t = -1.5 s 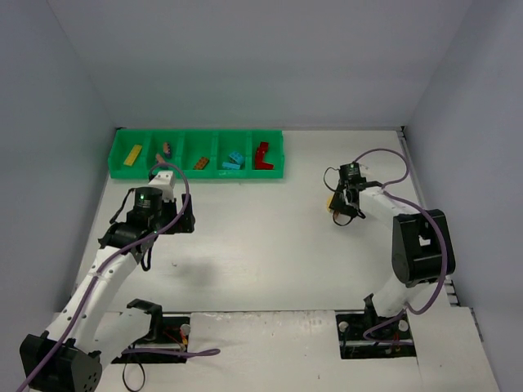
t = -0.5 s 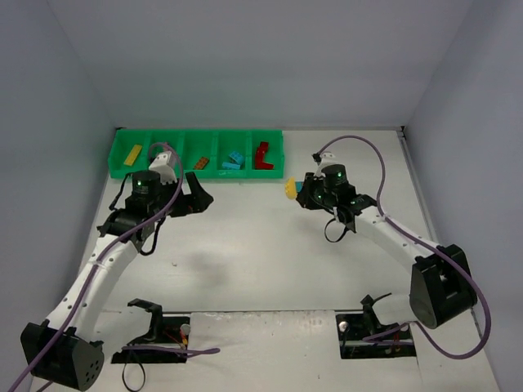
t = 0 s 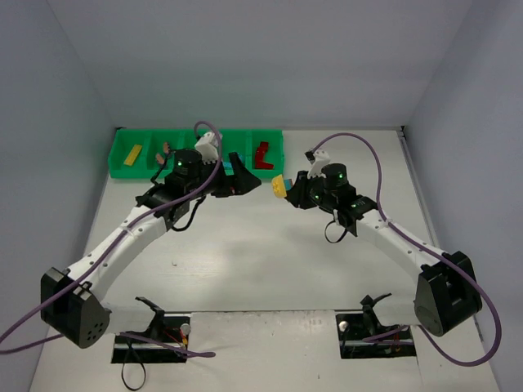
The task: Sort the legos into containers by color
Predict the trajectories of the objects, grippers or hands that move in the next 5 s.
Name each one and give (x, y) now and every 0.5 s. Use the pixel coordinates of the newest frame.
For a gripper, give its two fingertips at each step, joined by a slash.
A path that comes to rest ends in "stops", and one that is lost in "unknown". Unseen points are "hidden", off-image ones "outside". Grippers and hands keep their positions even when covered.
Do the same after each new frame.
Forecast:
rounded yellow lego brick: (279, 186) (279, 187) (279, 188) (278, 192) (275, 201) (246, 198) (179, 167) (129, 150) hidden hidden (126, 154)
small blue lego brick: (288, 185) (287, 185) (287, 186) (286, 189) (285, 192) stops
robot's left gripper: (240, 184)/(260, 182) (262, 189)/(280, 188) (271, 185)/(282, 184) (276, 187)/(281, 186) (274, 195)/(279, 195) (261, 201)/(266, 201) (147, 158)/(153, 157) (124, 139)/(131, 138) (115, 141)/(133, 139) (154, 140)/(171, 133) (248, 175)/(263, 174)
robot's right gripper: (285, 196)/(287, 196) (283, 196)/(285, 195) (284, 197)/(285, 197) (285, 199)/(286, 198) (284, 204)/(286, 204) (286, 202)/(287, 201) (288, 203)/(290, 202) (288, 207)/(290, 206) (289, 211)/(290, 211) (288, 207)/(289, 206) (287, 205)/(289, 204)

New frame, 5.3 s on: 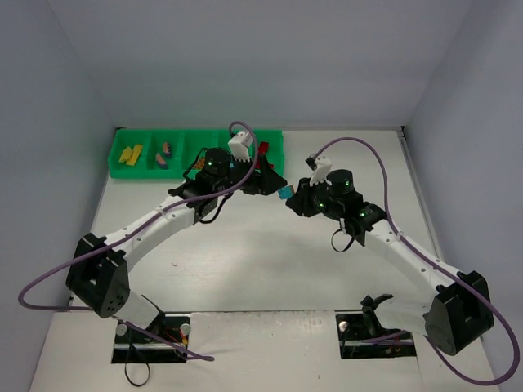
small blue lego brick: (285, 192) (287, 192) (287, 192) (275, 182) (240, 156) hidden (230, 147) hidden hidden hidden (230, 147)
brown lego brick: (293, 192) (294, 191) (294, 191) (296, 192) (299, 193) (300, 193) (299, 194) (296, 194) (293, 193) (293, 192) (279, 184)
robot's left gripper: (270, 179)/(285, 181) (275, 183)/(289, 184) (284, 187)/(289, 188) (277, 189)/(281, 189) (238, 153)/(243, 153) (224, 143)/(235, 144) (223, 144)/(242, 143) (268, 168)/(284, 166) (282, 179)/(299, 177) (290, 185)/(305, 184) (295, 186)/(299, 186)
robot's right gripper: (287, 203)/(289, 202) (288, 202)/(289, 201) (288, 202)/(289, 201) (291, 201)/(293, 201) (296, 201)/(298, 201) (298, 202)/(300, 202) (297, 205)/(299, 204) (293, 202)/(294, 201) (290, 202)/(292, 201) stops

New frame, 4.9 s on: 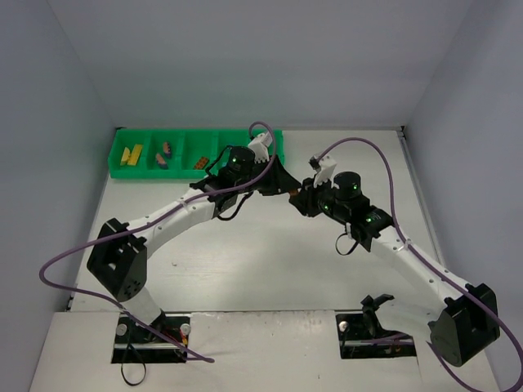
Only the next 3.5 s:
brown lego brick: (293, 191) (242, 166) (196, 136) (192, 154) (198, 154) stops
robot's left gripper: (295, 186)/(299, 186) (269, 174)/(273, 174) (192, 124)/(197, 124) (185, 138)/(202, 137) (172, 127)/(194, 125) (128, 183)/(156, 178) (121, 230)/(148, 222) (120, 233)/(147, 224)
robot's right gripper: (290, 200)/(291, 199) (281, 203)/(302, 193) (283, 203)/(305, 194) (291, 204)/(315, 196) (302, 201)/(330, 195) (328, 187)/(360, 183) (344, 204)/(377, 201) (349, 208)/(381, 206)

